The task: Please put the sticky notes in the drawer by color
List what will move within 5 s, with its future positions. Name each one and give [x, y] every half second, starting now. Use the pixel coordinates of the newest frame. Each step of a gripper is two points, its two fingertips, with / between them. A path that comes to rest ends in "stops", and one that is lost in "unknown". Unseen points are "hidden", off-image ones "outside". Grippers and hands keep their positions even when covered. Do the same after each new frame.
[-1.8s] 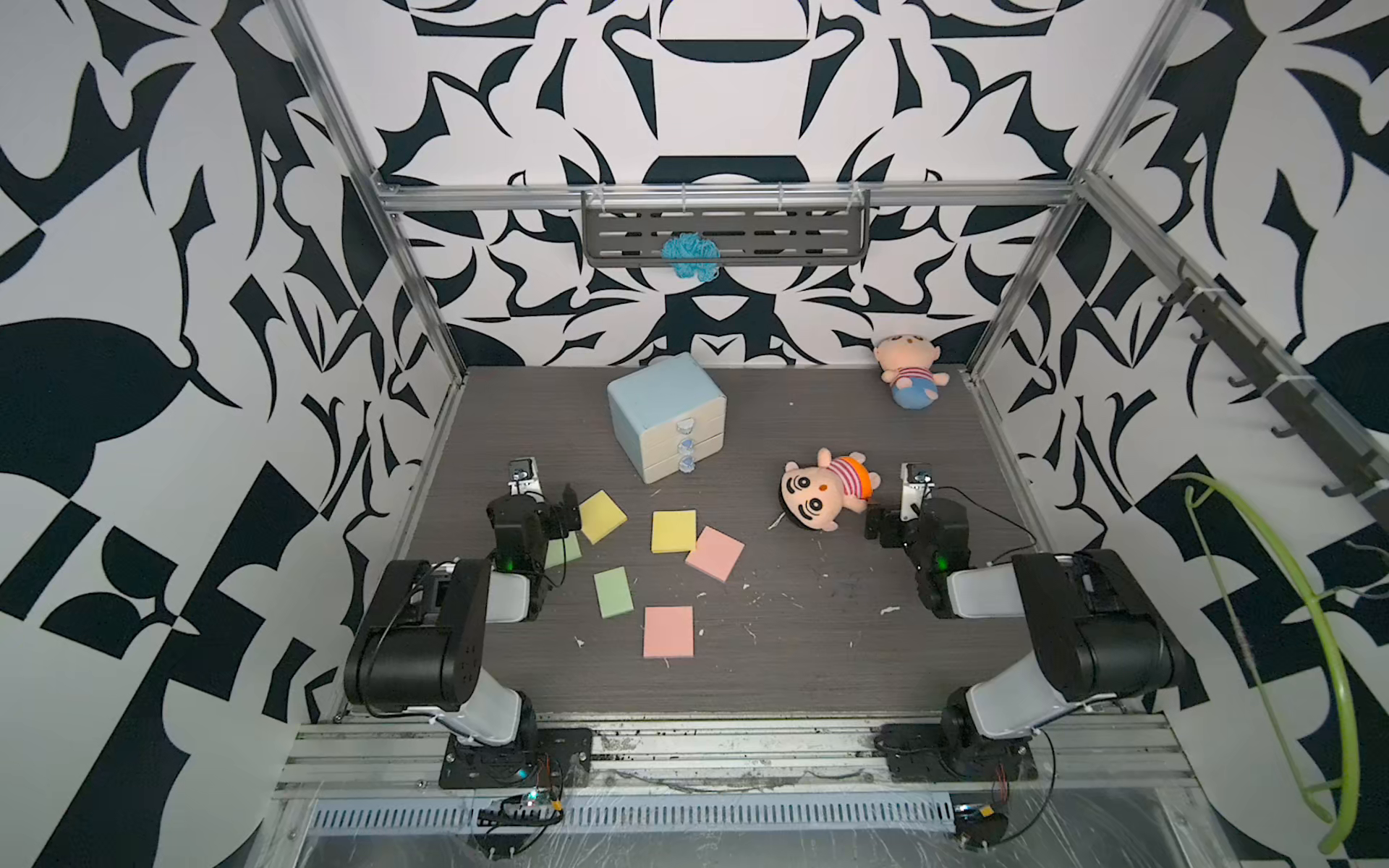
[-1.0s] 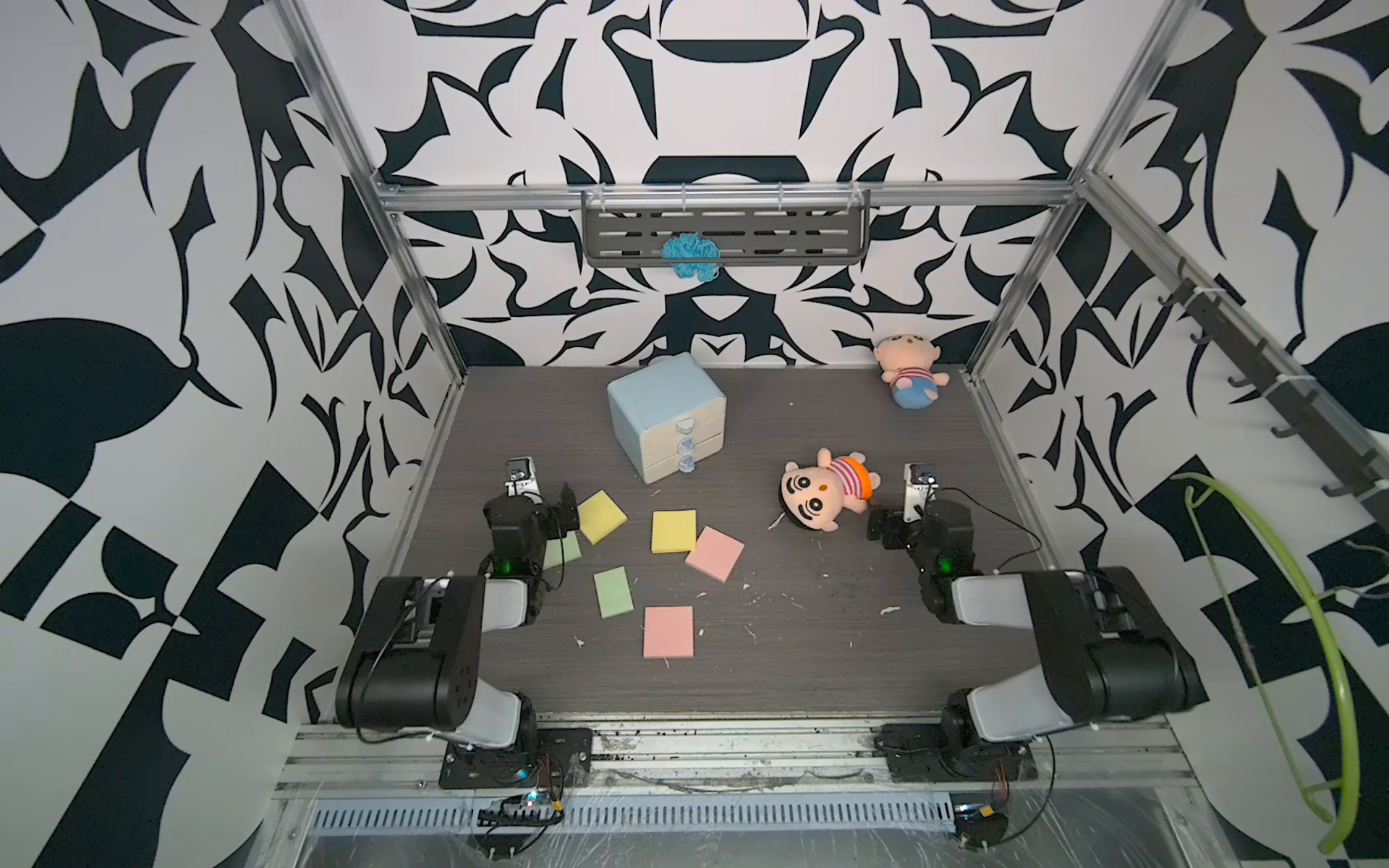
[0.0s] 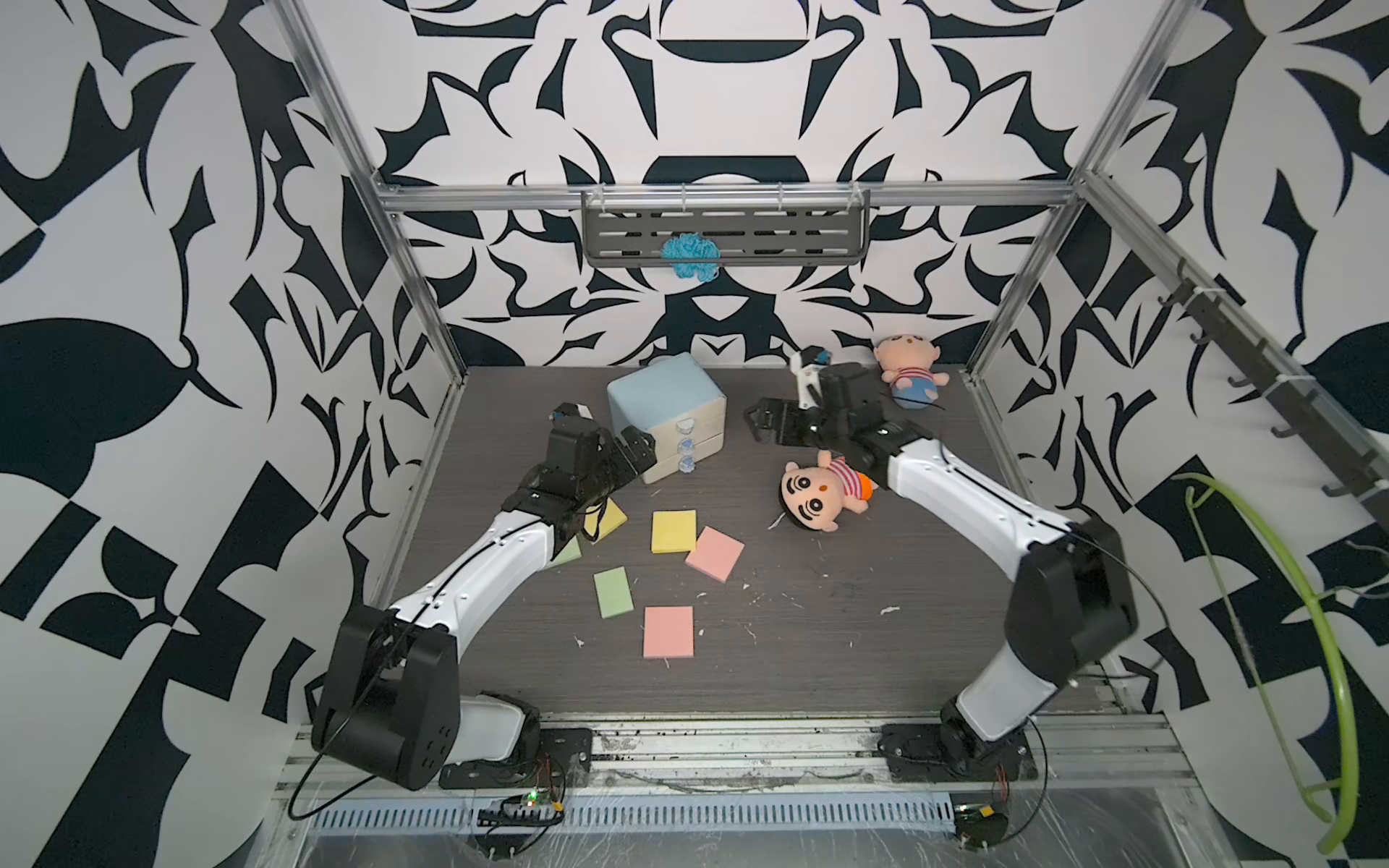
robot's left gripper: [611, 467]/[652, 438] [603, 477]/[645, 447] [590, 483]/[634, 452] [609, 460]/[651, 430] [603, 427]/[638, 397] [618, 439]/[641, 417] [614, 451]/[637, 429] stops
robot's right gripper: [745, 415]/[790, 419] [681, 400]/[715, 401] [694, 384]/[731, 384] [684, 373]/[706, 375] [688, 385]/[703, 387] [691, 403]/[707, 405] [693, 416]/[721, 417] [672, 470]/[694, 473] [660, 463]/[681, 467] [657, 451]/[676, 455] [663, 453]/[677, 455]

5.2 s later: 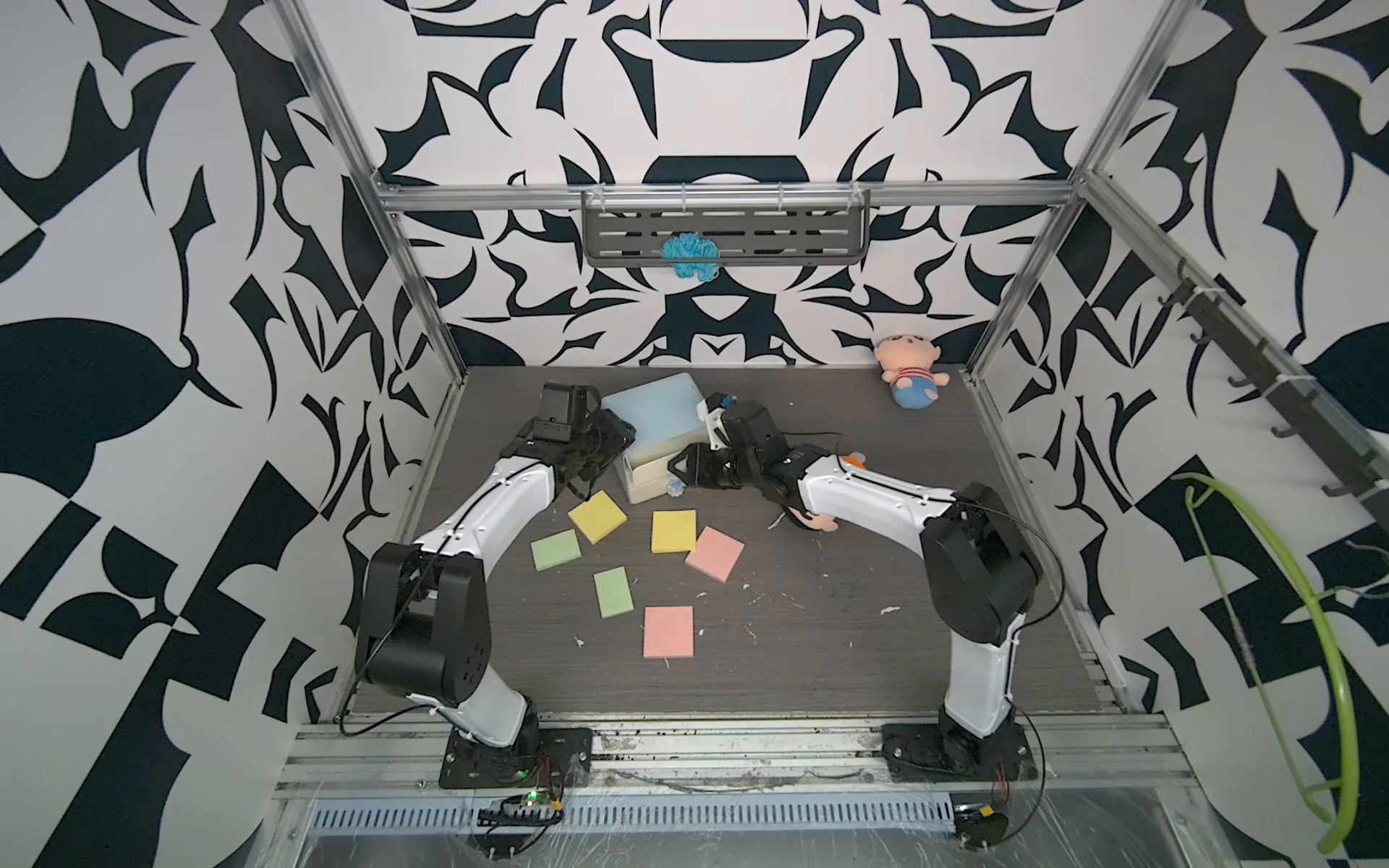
robot's left gripper: [617, 449]/[635, 431] [617, 449]/[635, 431] [617, 449]/[635, 431] [617, 449]/[635, 431] [617, 449]/[635, 431] [617, 455]/[640, 431] [579, 459]/[623, 425] [501, 539]/[559, 511] [526, 513]/[549, 503] [529, 535]/[546, 526] [533, 592]/[551, 580]
robot's right gripper: [670, 467]/[684, 468] [678, 494]/[692, 496] [681, 498]/[696, 499] [683, 483]/[698, 484] [686, 493]/[700, 494] [682, 496]/[718, 498] [708, 493]/[747, 487] [708, 499]/[745, 486] [703, 507]/[739, 494] [712, 515]/[748, 501] [713, 516]/[749, 501]

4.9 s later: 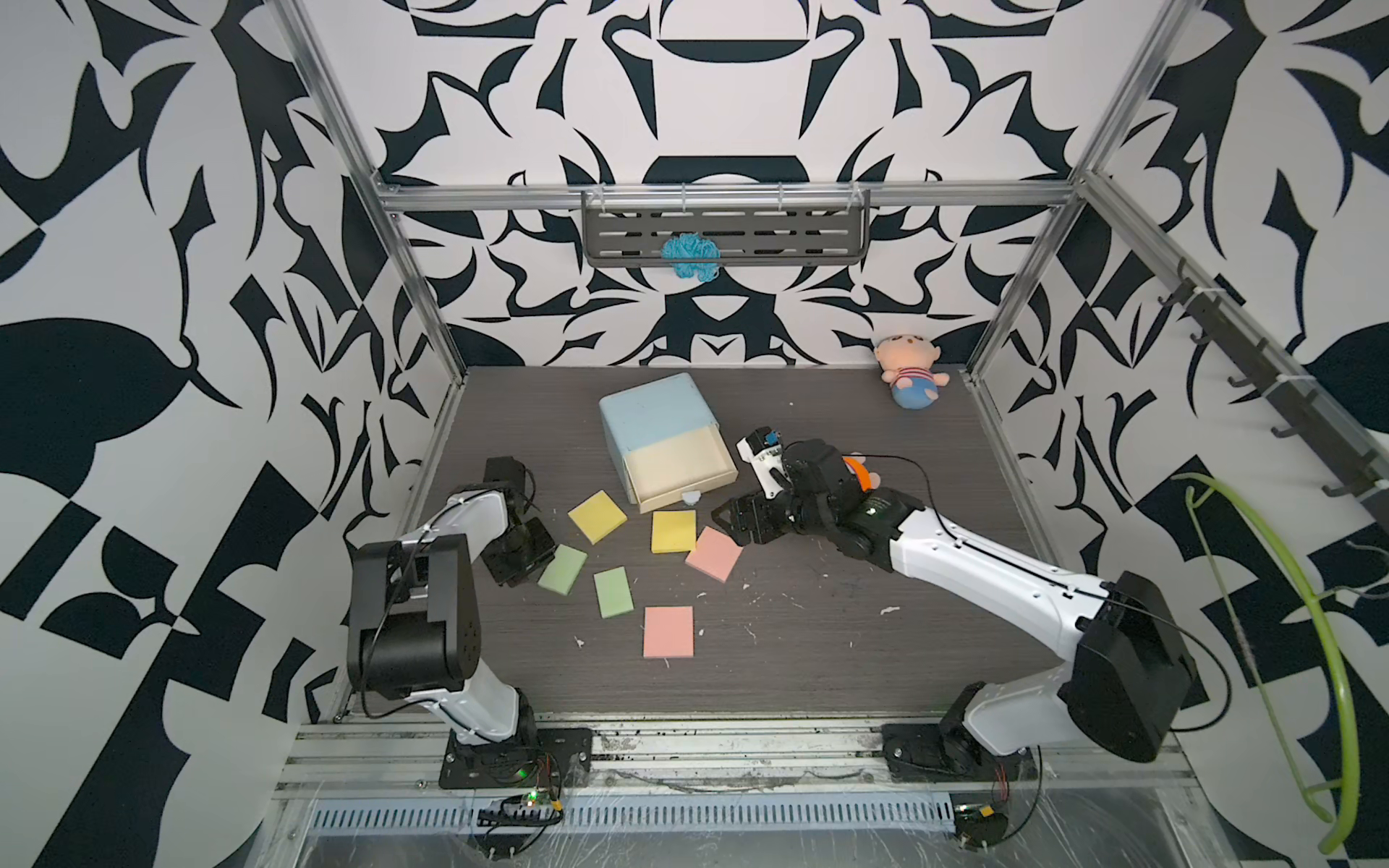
green sticky note pad: [562, 571] [573, 577] [573, 579] [573, 580] [576, 581] [576, 582] [581, 570] [595, 541] [601, 526] [635, 501] [671, 475]
robot's left gripper: [527, 577]/[545, 565] [505, 579]/[554, 550] [538, 581]/[591, 567] [552, 575]/[591, 564] [558, 576]/[593, 562] [562, 575]/[591, 562] [554, 563]/[585, 549] [568, 523]/[597, 505] [581, 516]/[608, 497] [567, 504]/[616, 471] [572, 461]/[627, 466]
robot's right gripper: [713, 515]/[750, 501] [713, 519]/[748, 503] [713, 521]/[748, 506] [713, 523]/[748, 508] [713, 524]/[748, 509] [713, 527]/[748, 513] [696, 534]/[730, 521] [612, 550]/[641, 536] [604, 531]/[617, 526] [620, 527]/[624, 526] [695, 473]/[699, 476]

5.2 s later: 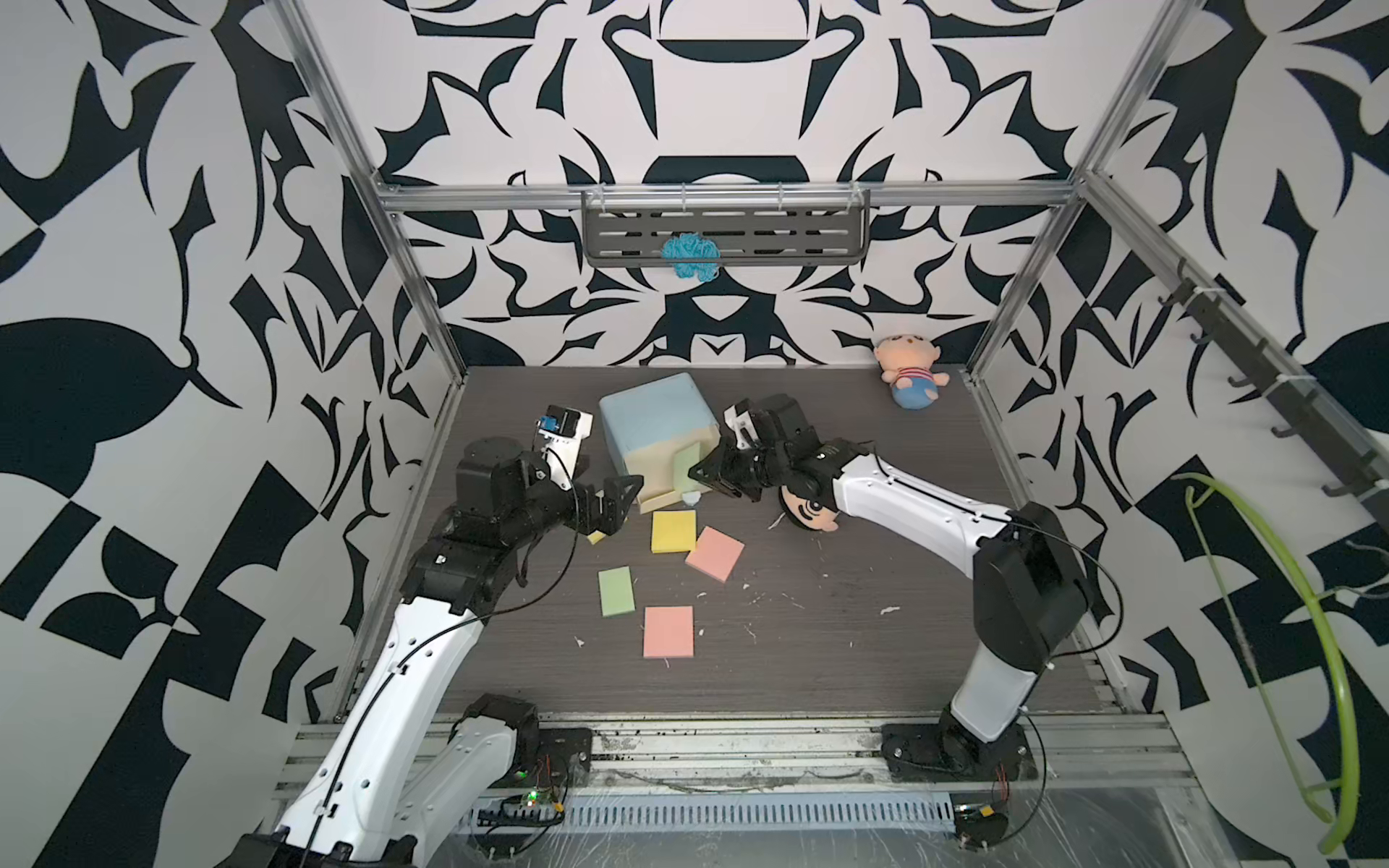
green sticky note pad: [686, 464] [661, 466] [651, 471] stops
green sticky note pad: [616, 590] [616, 590] [616, 590] [616, 590] [616, 590] [616, 591] [618, 592] [622, 592] [622, 592] [626, 582] [636, 566]
robot's left gripper: [590, 460]/[642, 481] [603, 466]/[650, 498] [599, 474]/[647, 506] [577, 522]/[634, 516] [575, 614]/[630, 588] [591, 612]/[642, 591] [599, 605]/[640, 591] [606, 598]/[638, 587] [606, 595]/[636, 585] [605, 586]/[635, 574] [623, 563]/[653, 548]
robot's right gripper: [690, 475]/[694, 478] [666, 475]/[670, 478] [655, 468]/[689, 477] [698, 474]/[737, 471] [696, 540]/[730, 511] [701, 600]/[723, 555] [699, 598]/[722, 554] [699, 599]/[722, 556] [699, 598]/[722, 556] [687, 600]/[712, 564] [672, 573]/[703, 556]

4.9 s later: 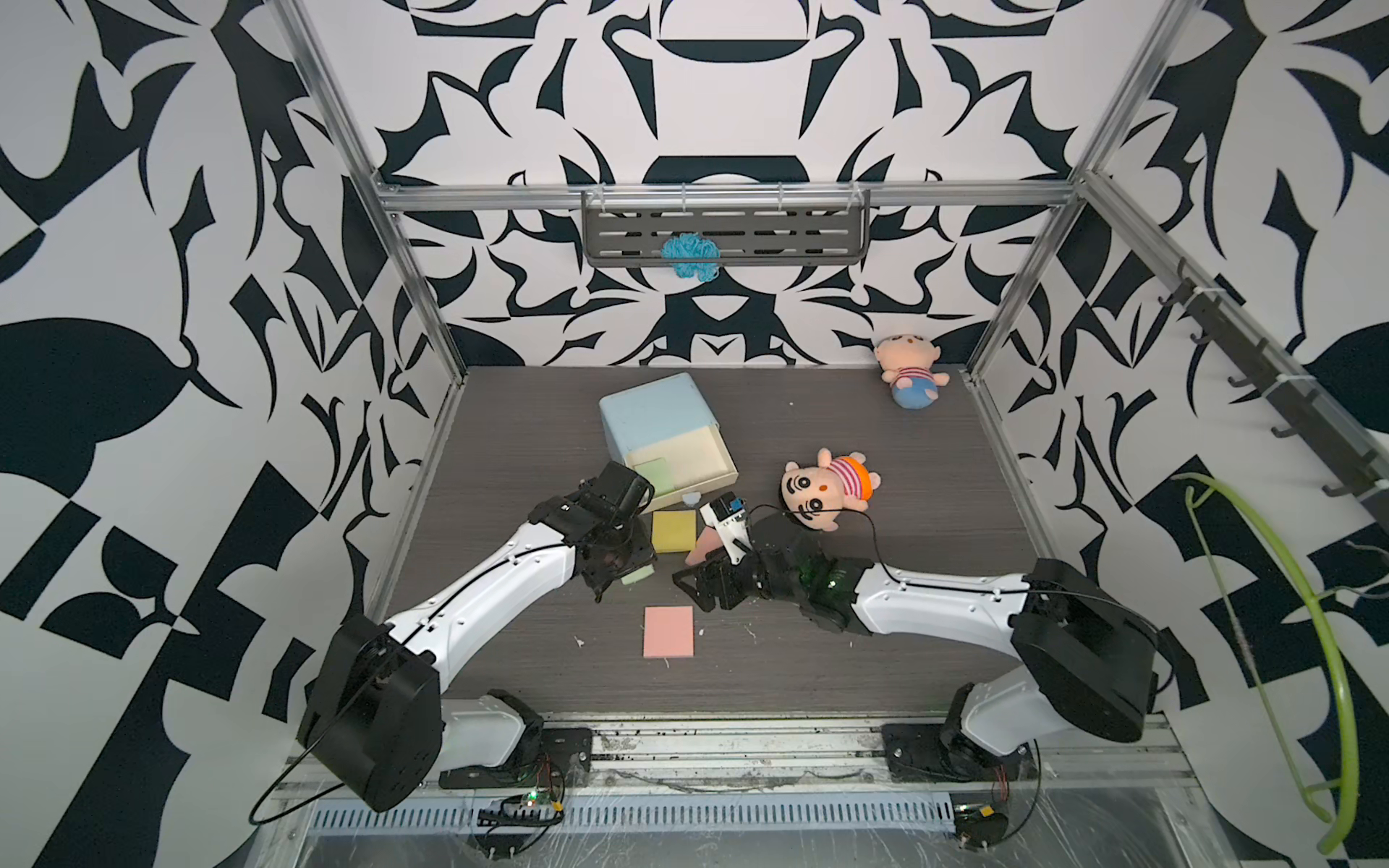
green sticky note pad: [634, 566] [647, 562] [653, 558] [670, 526] [694, 475] [704, 460] [691, 463] stops
robot's left gripper: [618, 567]/[647, 552] [632, 560]/[661, 544] [634, 554]/[662, 537] [616, 532]/[667, 508] [602, 505]/[658, 529] [634, 511]/[676, 557] [634, 512]/[676, 559] [629, 496]/[679, 527] [609, 462]/[660, 439] [598, 447]/[629, 423] [606, 448]/[633, 427]
robot's right gripper: [675, 578]/[707, 558] [650, 562]/[674, 550] [657, 556]/[661, 554] [669, 543]/[673, 541] [715, 472]/[718, 474] [706, 472]/[709, 474] [682, 457]/[709, 471] [712, 455]/[751, 464] [715, 530]/[747, 516] [684, 527]/[703, 517] [679, 515]/[690, 509]

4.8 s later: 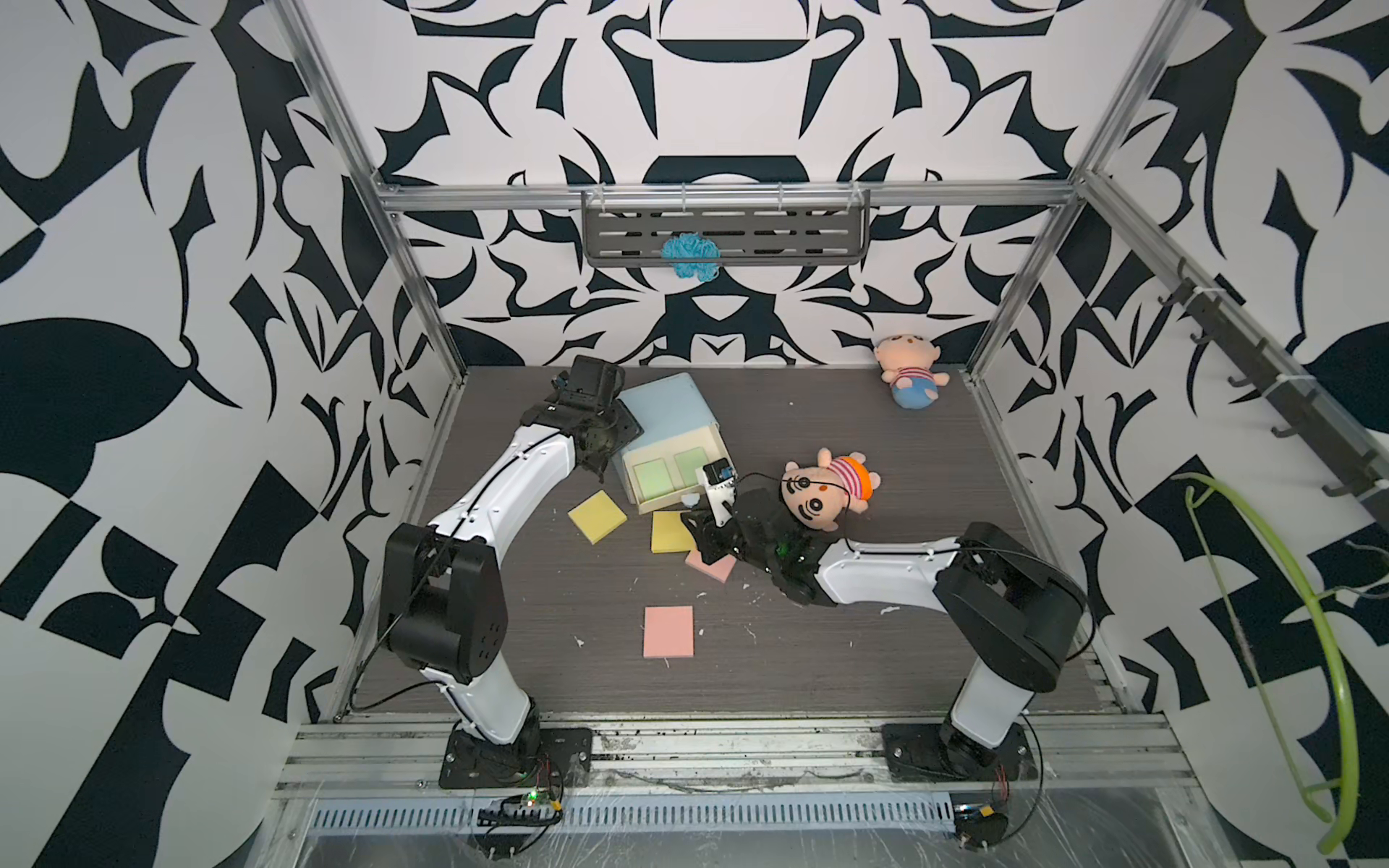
robot's right gripper: [682, 517]/[693, 511] [679, 500]/[691, 494] [668, 467]/[678, 463] [668, 467]/[683, 461] [669, 478]/[691, 471] [665, 472]/[679, 469] [670, 476]/[681, 473] [681, 501]/[692, 497] [688, 517]/[700, 513] [680, 523]/[711, 513] [702, 520]/[741, 504]

